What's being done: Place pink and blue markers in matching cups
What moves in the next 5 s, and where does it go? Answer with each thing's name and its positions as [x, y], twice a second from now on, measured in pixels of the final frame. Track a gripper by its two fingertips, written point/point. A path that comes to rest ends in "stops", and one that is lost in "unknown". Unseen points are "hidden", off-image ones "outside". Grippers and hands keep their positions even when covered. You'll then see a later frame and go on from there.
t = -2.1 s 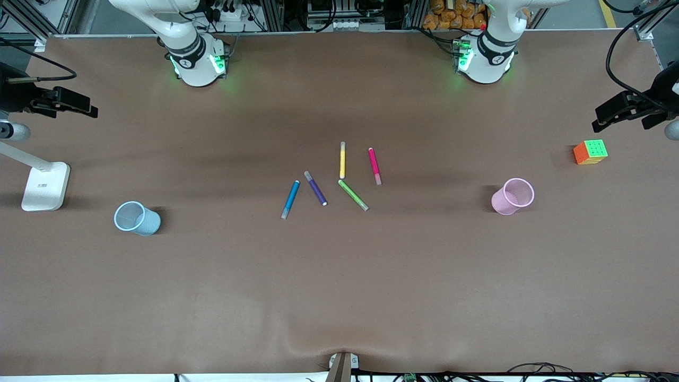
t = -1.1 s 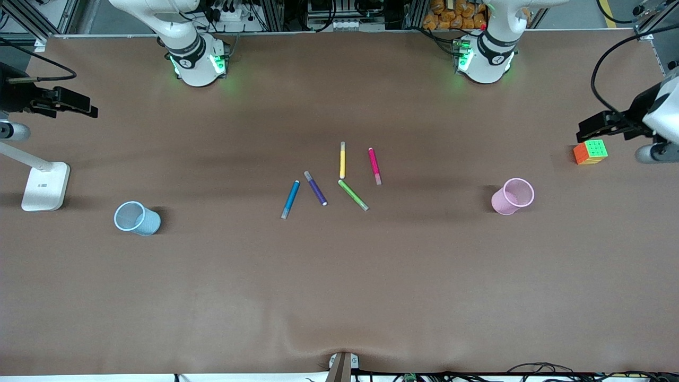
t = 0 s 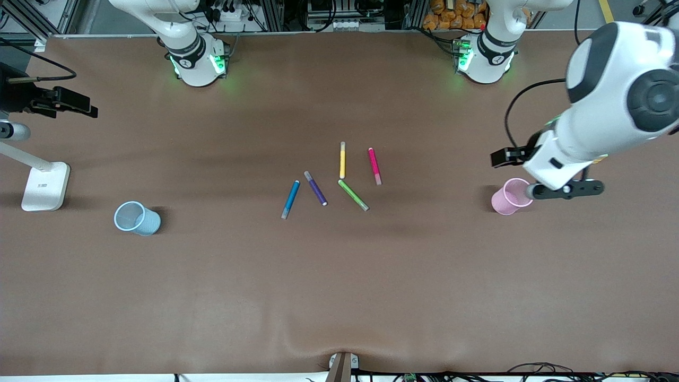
pink marker: [375, 166] [375, 166] [375, 166] [375, 166] [375, 166] hidden hidden hidden hidden hidden [405, 170]
robot's left gripper: [500, 164]/[538, 161] [455, 170]/[492, 165] [418, 177]/[451, 172] [388, 184]/[418, 177] [376, 187]/[403, 181] [369, 185]/[393, 179] [369, 185]/[387, 180] [372, 184]/[386, 180] [376, 181]/[380, 180] [385, 182]/[389, 181] [413, 189]/[418, 187]
robot's right gripper: [58, 114]/[96, 113] [63, 120]/[100, 119] [74, 134]/[110, 133] [80, 142]/[116, 140] [88, 145]/[124, 142] [130, 169]/[165, 162] [161, 183]/[196, 178] [209, 192]/[242, 192] [248, 201]/[279, 204] [265, 208]/[294, 211] [274, 209]/[302, 211]

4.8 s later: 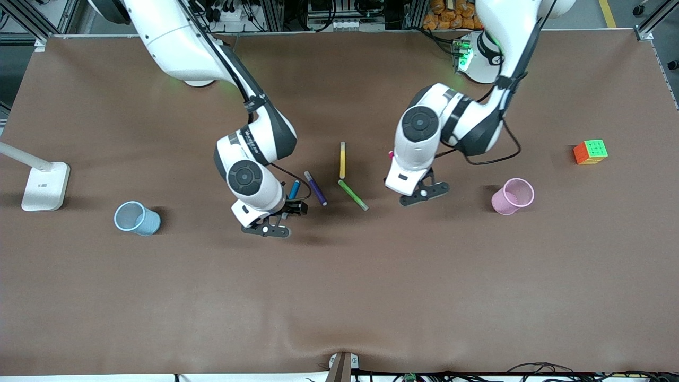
pink marker: [395, 170] [423, 171] [465, 174] [500, 181] [516, 190] [517, 192] [517, 193] [516, 194] stops
blue marker: [291, 198] [291, 198] [291, 198] [291, 198] hidden hidden [177, 196] [158, 203] [133, 210] stops
robot's left gripper: [404, 187]/[409, 185] [431, 189]/[436, 188] [472, 195]/[477, 194] [503, 203]/[509, 202] [526, 214]/[532, 213] [534, 218]/[540, 218] [525, 215]/[531, 215] [525, 216]/[531, 217] [518, 215]/[537, 216] [519, 217]/[554, 219] [525, 221]/[563, 221]
robot's right gripper: [270, 209]/[298, 212] [275, 204]/[302, 206] [274, 207]/[301, 209] [276, 209]/[296, 210] [284, 211]/[289, 211] [258, 213]/[264, 212] [198, 211]/[204, 208] [166, 216]/[171, 211] [145, 213]/[148, 208] stops

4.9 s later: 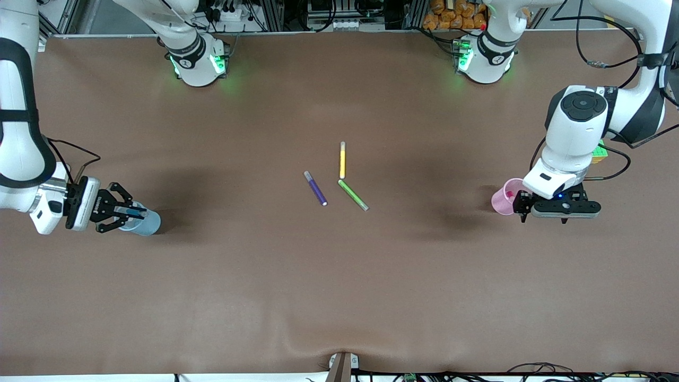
robot's left gripper: [526, 220]/[563, 221] [528, 222]/[567, 220] [528, 217]/[569, 215] [546, 207]/[588, 207] [572, 180]/[618, 182] [585, 144]/[633, 147] [603, 115]/[653, 121] [615, 113]/[665, 117] [613, 115]/[663, 116] [612, 117]/[661, 115] [605, 117]/[652, 117]
robot's right gripper: [143, 217]/[145, 211] [136, 225]/[142, 203] [117, 224]/[130, 194] [107, 209]/[130, 181] [98, 196]/[129, 175] [67, 165]/[104, 154] [42, 133]/[81, 130] [32, 126]/[73, 125] [24, 132]/[67, 131] [27, 134]/[70, 133] [33, 135]/[74, 134]

